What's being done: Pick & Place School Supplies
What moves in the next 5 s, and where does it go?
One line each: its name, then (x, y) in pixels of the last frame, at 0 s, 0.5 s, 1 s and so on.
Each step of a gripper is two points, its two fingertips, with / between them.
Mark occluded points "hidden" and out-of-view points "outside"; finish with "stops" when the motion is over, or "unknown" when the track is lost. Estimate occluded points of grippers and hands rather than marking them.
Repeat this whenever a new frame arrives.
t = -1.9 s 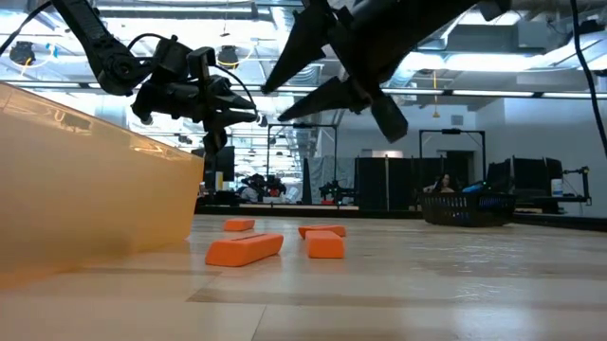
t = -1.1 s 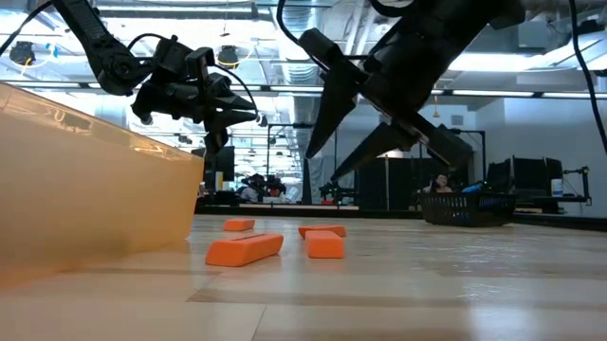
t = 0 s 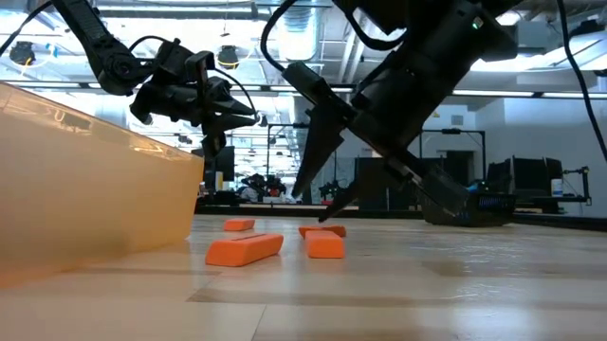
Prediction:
orange eraser: (322, 231) (322, 231) (328, 228) (335, 225) hidden hidden hidden hidden hidden hidden hidden
robot's left gripper: (254, 121)/(254, 114) (254, 121)/(254, 114) (254, 120)/(253, 113) (252, 121)/(252, 113) (250, 121)/(249, 121) (249, 121)/(249, 120) (249, 121)/(249, 120) (249, 121)/(249, 120) (249, 122)/(249, 120) (250, 123)/(249, 117) (240, 140)/(241, 129)
robot's right gripper: (293, 206)/(315, 228) (296, 210)/(318, 231) (307, 226)/(332, 246) (314, 231)/(335, 248) (316, 221)/(318, 223) (374, 79)/(376, 82) outside outside outside outside outside

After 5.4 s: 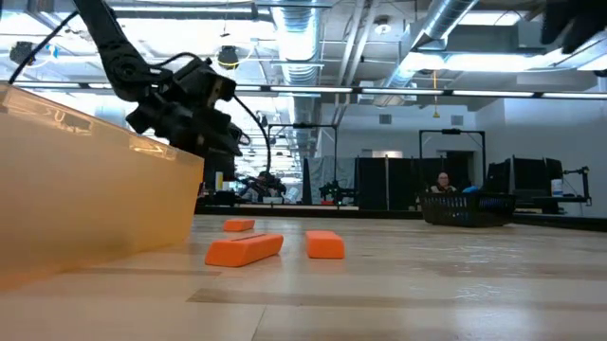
robot's left gripper: (235, 169)/(239, 157) (241, 191)/(254, 170) (255, 191)/(268, 172) (242, 216)/(258, 200) (241, 221)/(257, 204) (219, 234)/(237, 217) (210, 238)/(228, 221) (209, 239)/(227, 222) (206, 240)/(224, 223) (209, 228)/(227, 211) (230, 213)/(244, 197)
robot's right gripper: (545, 55)/(564, 63) (505, 52)/(516, 58) (508, 37)/(515, 44) (509, 31)/(515, 39) (509, 31)/(515, 39) (514, 26)/(519, 35) stops

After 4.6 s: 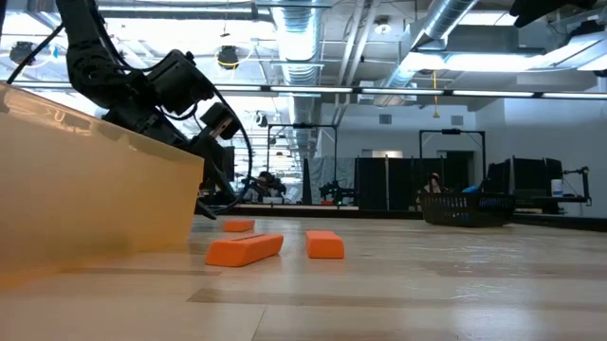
orange eraser: (238, 225) (238, 225) (240, 225) (240, 225) (238, 225) (235, 224) (229, 221) (219, 220) (199, 224) (200, 223) (206, 223)
robot's left gripper: (211, 223)/(228, 206) (233, 210)/(247, 195) (240, 232)/(256, 216) (219, 244)/(235, 229) (216, 245)/(231, 231) (213, 244)/(228, 230) (212, 245)/(227, 231) (185, 249)/(199, 237) (165, 244)/(177, 237) (185, 232)/(186, 232) (214, 187)/(214, 187)

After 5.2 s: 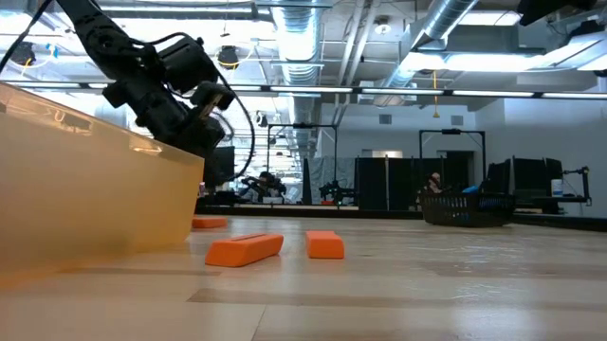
orange eraser: (209, 223) (209, 223) (209, 223) (204, 220) (218, 193) (325, 81) (462, 35) hidden hidden hidden hidden
robot's left gripper: (219, 186)/(219, 185) (205, 218)/(214, 209) (201, 222)/(213, 211) (175, 238)/(186, 229) (189, 225)/(191, 223) (313, 90)/(314, 87) (484, 29)/(485, 24) outside outside outside outside
robot's right gripper: (520, 20)/(522, 30) (517, 19)/(520, 29) (518, 20)/(521, 29) (519, 20)/(521, 30) (519, 20)/(521, 30) (513, 20)/(516, 28) (522, 15)/(525, 26) outside/(530, 9) outside outside outside

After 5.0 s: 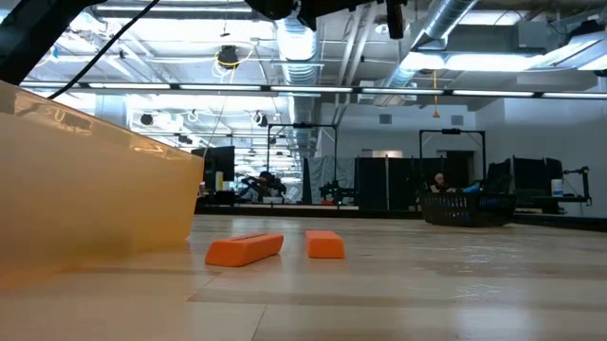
robot's left gripper: outside outside outside outside outside outside (407, 27)/(406, 12) (369, 79)/(367, 69) (361, 81)/(359, 71) stops

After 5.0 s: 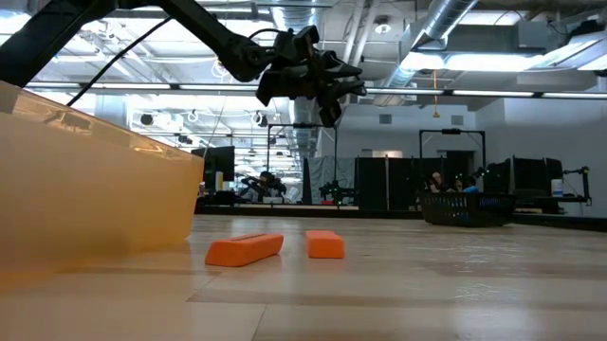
robot's left gripper: (363, 81)/(360, 71) (363, 81)/(361, 71) (358, 52)/(354, 40) outside outside outside (330, 8)/outside (300, 74)/(305, 65) (226, 123)/(231, 114) (214, 120)/(218, 110) (217, 110)/(220, 99)
robot's right gripper: outside outside outside outside outside outside (372, 24)/(372, 24) (350, 43)/(350, 43) (341, 55)/(341, 55) (313, 148)/(313, 148) (326, 179)/(326, 179)

